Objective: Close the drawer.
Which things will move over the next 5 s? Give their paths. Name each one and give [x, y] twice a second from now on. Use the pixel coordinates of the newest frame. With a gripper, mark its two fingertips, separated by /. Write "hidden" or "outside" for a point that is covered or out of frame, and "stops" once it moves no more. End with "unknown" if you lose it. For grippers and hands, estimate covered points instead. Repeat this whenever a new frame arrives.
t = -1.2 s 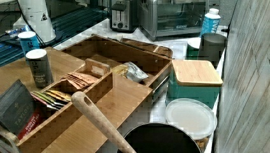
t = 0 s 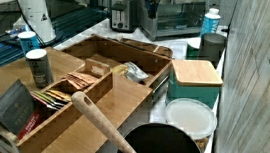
wooden drawer with black handle: [118, 66] [118, 66] [118, 66] [118, 66] [118, 66] [110, 72] [103, 79] hidden hidden hidden hidden
black robot gripper: [151, 18]/[154, 18] [149, 29]/[152, 30] [147, 41]/[150, 41] [143, 47]/[147, 48] [139, 50]/[143, 51] [134, 57]/[137, 57] [128, 63]/[132, 64] [119, 71]/[123, 72] [111, 76]/[115, 77] stops

